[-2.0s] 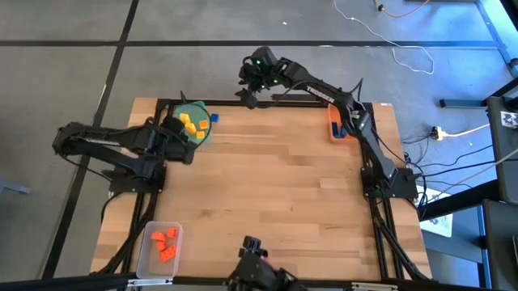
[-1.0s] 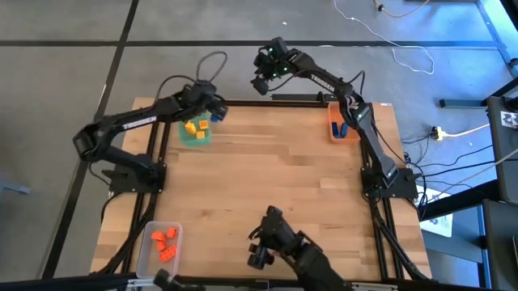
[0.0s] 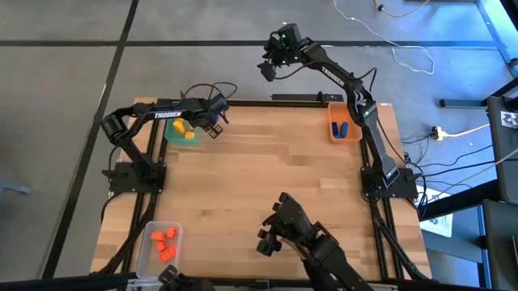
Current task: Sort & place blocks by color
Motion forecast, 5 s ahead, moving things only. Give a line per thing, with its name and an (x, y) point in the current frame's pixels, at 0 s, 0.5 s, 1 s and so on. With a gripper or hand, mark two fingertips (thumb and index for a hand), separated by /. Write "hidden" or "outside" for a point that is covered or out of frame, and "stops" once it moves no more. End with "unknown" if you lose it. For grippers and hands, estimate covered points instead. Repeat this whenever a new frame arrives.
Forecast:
hand on the left: outside outside (181, 280)/(175, 268) (185, 282)/(178, 271) (186, 283)/(179, 272) (187, 285)/(180, 273) (187, 286)/(180, 275) (186, 286)/(179, 276) (189, 284)/(176, 269) (200, 285)/(178, 264) (202, 285)/(177, 259)
hand on the right: (291, 251)/(280, 238) (291, 251)/(280, 238) (291, 251)/(280, 238) (292, 253)/(283, 240) (294, 262)/(297, 249) outside outside outside outside outside outside
robot's left gripper: (202, 118)/(207, 123) (214, 115)/(214, 122) (216, 112)/(216, 119) (219, 114)/(218, 121) (218, 117)/(218, 123) (218, 117)/(218, 124) (220, 119)/(220, 126) (221, 123)/(221, 129) (219, 118)/(221, 128) (218, 114)/(217, 127) (218, 112)/(217, 125)
robot's right gripper: (258, 65)/(263, 57) (258, 65)/(263, 57) (258, 66)/(263, 57) (258, 66)/(262, 57) (259, 87)/(259, 79) (258, 92)/(258, 83) stops

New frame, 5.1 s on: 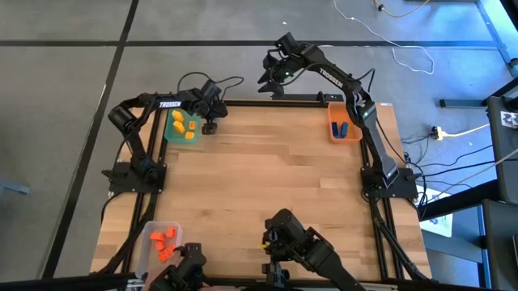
hand on the left: (202, 285)/(176, 258) (201, 285)/(171, 254) (203, 283)/(173, 258) (204, 281)/(174, 261) (205, 280)/(174, 264) (208, 283)/(173, 269) (213, 287)/(172, 276) (213, 287)/(172, 275) (214, 287)/(172, 275) (218, 289)/(176, 278) (221, 289)/(180, 283)
robot's left gripper: (218, 112)/(217, 125) (214, 104)/(216, 117) (205, 111)/(213, 121) (206, 115)/(215, 124) (203, 114)/(212, 123) (206, 116)/(215, 126) (210, 117)/(218, 128) (210, 116)/(218, 127) (208, 116)/(216, 126) (210, 118)/(217, 129) (213, 121)/(220, 132)

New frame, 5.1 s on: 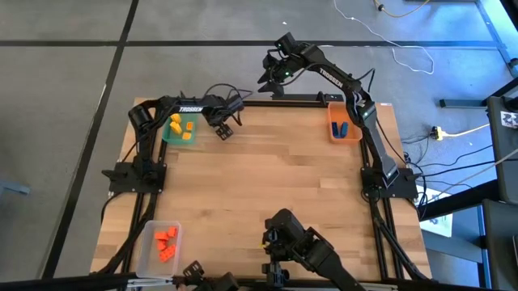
hand on the left: (222, 289)/(181, 285) (222, 289)/(184, 280) (222, 289)/(186, 275) (222, 289)/(189, 271) (222, 289)/(190, 273) (223, 289)/(192, 276) (223, 289)/(192, 275) (223, 289)/(193, 274) (223, 289)/(193, 276) stops
robot's left gripper: (214, 121)/(221, 132) (220, 120)/(227, 132) (219, 118)/(223, 130) (220, 122)/(223, 134) (221, 124)/(223, 133) (222, 127)/(224, 132) (225, 129)/(227, 137) stops

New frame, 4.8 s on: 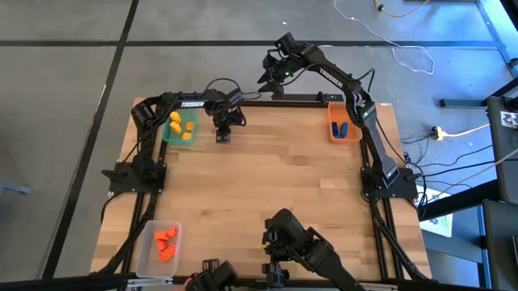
hand on the left: (223, 289)/(192, 278) (222, 289)/(188, 278) (215, 288)/(182, 275) (204, 287)/(175, 271) (194, 285)/(171, 269) (189, 284)/(172, 268) (195, 287)/(179, 273) (194, 289)/(180, 277) stops
hand on the right: outside (293, 280)/(304, 274) (287, 268)/(301, 257) (285, 263)/(299, 252) (284, 262)/(296, 247) (275, 268)/(280, 246) (261, 279)/(263, 261) (255, 285)/(256, 270) (253, 285)/(253, 271) (252, 287)/(252, 273) (249, 287)/(249, 275)
robot's left gripper: (226, 133)/(227, 138) (235, 125)/(235, 130) (237, 111)/(237, 116) (222, 112)/(223, 117) (218, 109)/(219, 113) (228, 108)/(229, 110) (235, 112)/(235, 114) stops
robot's right gripper: (258, 91)/(258, 83) (258, 91)/(258, 83) (257, 90)/(257, 82) (260, 86)/(261, 76) (258, 87)/(258, 76) (246, 102)/(242, 91) (237, 116)/(231, 104) (235, 119)/(229, 108) stops

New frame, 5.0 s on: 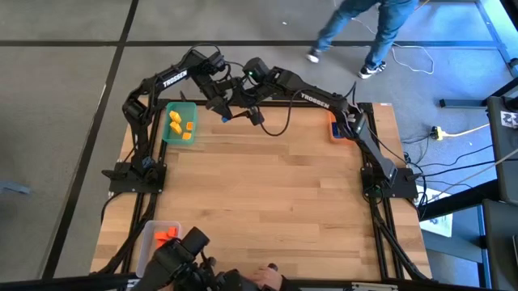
blue block: (225, 118) (222, 116) (221, 114) (221, 115) (220, 116) (221, 117) (229, 115) (250, 103) (272, 85) (269, 91) (265, 99)
hand on the left: (190, 289)/(176, 278) (185, 287)/(172, 276) (183, 286)/(170, 275) (183, 287)/(171, 276) (184, 287)/(171, 277) (185, 288)/(172, 277) (193, 288)/(179, 278) (214, 289)/(197, 279) (238, 288)/(216, 276) (232, 289)/(215, 278) (228, 289)/(215, 281)
hand on the right: (249, 287)/(249, 275) (250, 289)/(251, 276) (249, 288)/(250, 276) (248, 289)/(249, 277) (248, 289)/(248, 279) (254, 289)/(255, 278) (294, 285)/(300, 268) (330, 282)/(341, 263) (345, 281)/(359, 266) (335, 286)/(346, 271) (321, 287)/(329, 269)
robot's left gripper: (233, 116)/(233, 117) (230, 115)/(229, 116) (229, 113)/(228, 114) (228, 113)/(227, 115) (229, 116)/(229, 117) (228, 117)/(227, 118) (231, 115)/(231, 117) (254, 102)/(253, 106) (278, 80)/(277, 85) (276, 86)/(274, 90) (271, 96)/(270, 99)
robot's right gripper: (232, 122)/(226, 110) (233, 123)/(227, 111) (232, 121)/(226, 110) (230, 122)/(224, 110) (229, 125)/(222, 113) (230, 123)/(224, 112) (252, 110)/(247, 99) (286, 98)/(282, 88) (300, 90)/(298, 82) (290, 94)/(286, 85) (275, 105)/(269, 93)

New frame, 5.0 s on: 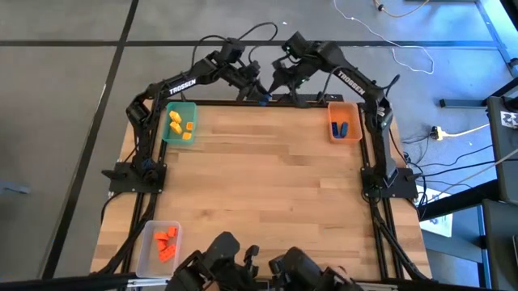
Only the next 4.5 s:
hand on the left: (228, 289)/(215, 281) (228, 289)/(215, 282) (224, 289)/(210, 279) (224, 289)/(208, 278) (223, 289)/(208, 278) (221, 287)/(205, 275) (223, 287)/(203, 272) (220, 279)/(201, 265) (209, 275)/(193, 263) (204, 276)/(190, 266)
hand on the right: (321, 287)/(329, 269) (303, 288)/(305, 273) (303, 287)/(305, 272) (298, 285)/(300, 270) (293, 283)/(295, 267) (292, 281)/(295, 264) (292, 280)/(295, 264) (294, 280)/(297, 264) (299, 279)/(304, 262) (321, 271)/(327, 252)
robot's left gripper: (271, 96)/(270, 99) (272, 97)/(270, 101) (269, 98)/(267, 100) (268, 97)/(265, 100) (268, 98)/(265, 100) (266, 96)/(263, 98) (266, 94)/(263, 97) (262, 85)/(260, 89) (248, 85)/(249, 91) (239, 92)/(241, 98)
robot's right gripper: (275, 105)/(269, 93) (267, 108)/(261, 96) (266, 108)/(260, 96) (263, 109)/(257, 97) (260, 111)/(254, 100) (258, 107)/(254, 100) (258, 106)/(255, 99) (262, 105)/(260, 100) (269, 100)/(267, 96) (287, 90)/(287, 85)

